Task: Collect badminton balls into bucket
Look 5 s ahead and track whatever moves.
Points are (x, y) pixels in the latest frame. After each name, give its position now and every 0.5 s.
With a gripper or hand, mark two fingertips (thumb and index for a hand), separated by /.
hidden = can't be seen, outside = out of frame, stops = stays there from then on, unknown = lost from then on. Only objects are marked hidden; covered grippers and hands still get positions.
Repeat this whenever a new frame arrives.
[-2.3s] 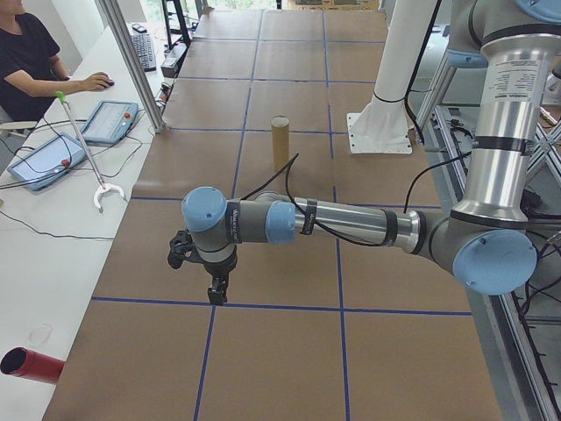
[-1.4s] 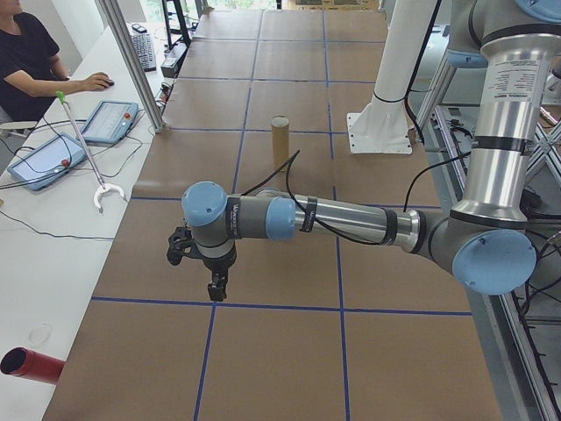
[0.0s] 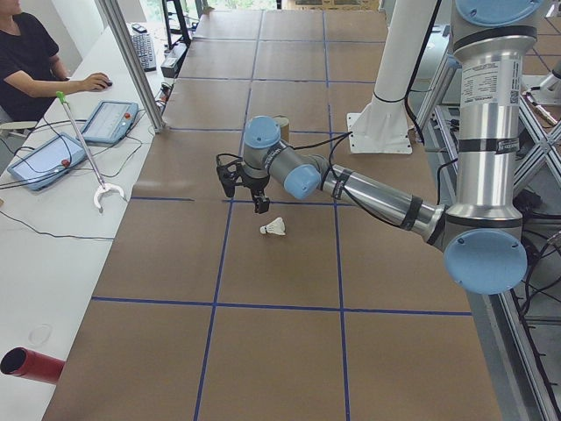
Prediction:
black robot gripper: (260, 213)/(266, 210) (268, 208)/(273, 205) (284, 209)/(289, 205) (301, 210)/(306, 205) (295, 206)/(295, 200) (288, 202)/(283, 195) (283, 200)/(273, 193) (282, 209)/(270, 200) (281, 217)/(267, 207) (280, 219)/(269, 210) (280, 219)/(272, 212)

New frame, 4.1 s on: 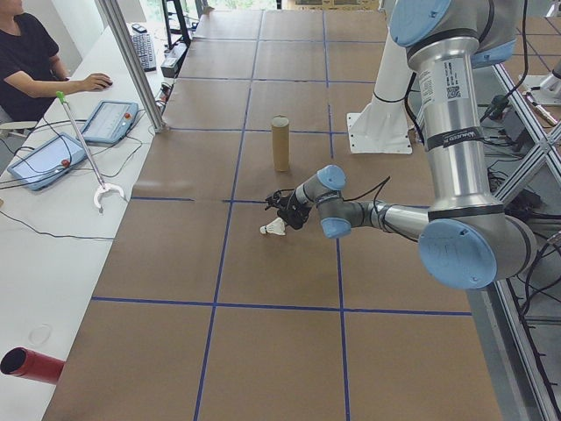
white badminton shuttlecock: (274, 227) (275, 226) (276, 224) (276, 223) (272, 212) (268, 201) (261, 186) (243, 156) (252, 131) (267, 106) (270, 104)
black robot gripper: (280, 219)/(266, 209) (280, 219)/(269, 211) (280, 219)/(272, 213) (280, 219)/(275, 215) (276, 209)/(272, 205) (272, 199)/(268, 195) (266, 184)/(262, 180) (249, 152)/(246, 149) (255, 126)/(255, 122) (266, 100)/(269, 95) (269, 99)/(272, 94)

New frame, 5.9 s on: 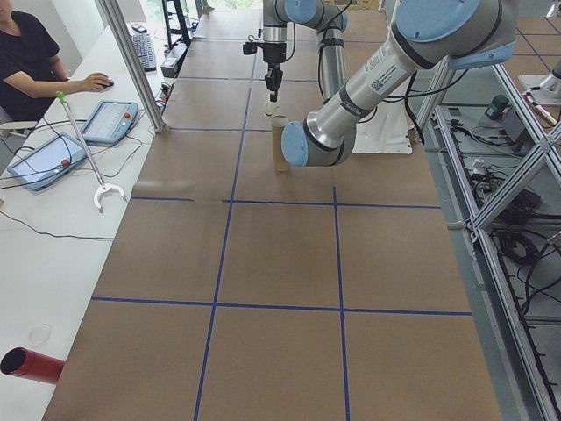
white badminton shuttlecock: (273, 106) (276, 109) (278, 112) (278, 116) (279, 120) stops
black robot gripper: (273, 101)/(275, 97) (277, 103)/(279, 99) (280, 105)/(282, 100) (282, 105)/(284, 100) (283, 105)/(286, 100) (280, 102)/(285, 97) (272, 98)/(282, 91) (221, 116)/(236, 105) (203, 173)/(216, 161) (192, 236)/(201, 224) (210, 277)/(218, 268)
person's hand: (103, 89)/(112, 84) (103, 89)/(112, 84) (103, 89)/(112, 84) (103, 89)/(113, 85) (103, 89)/(113, 85) (103, 89)/(113, 85) (103, 89)/(113, 85) (103, 89)/(113, 85) (103, 89)/(113, 85) (103, 89)/(113, 85) (85, 85)/(93, 85)

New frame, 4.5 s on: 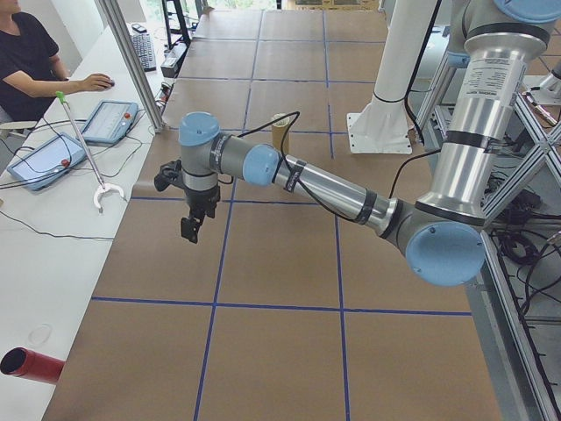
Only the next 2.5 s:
black robot gripper: (191, 242)/(200, 230) (211, 280)/(219, 272) (232, 319)/(239, 313) (234, 324)/(241, 320) (233, 322)/(240, 318) (231, 320)/(238, 316)
person's hand: (103, 89)/(113, 85) (83, 85)/(91, 85) (62, 81)/(69, 85) (55, 87)/(60, 91) (51, 96)/(56, 98) (47, 104)/(51, 105)

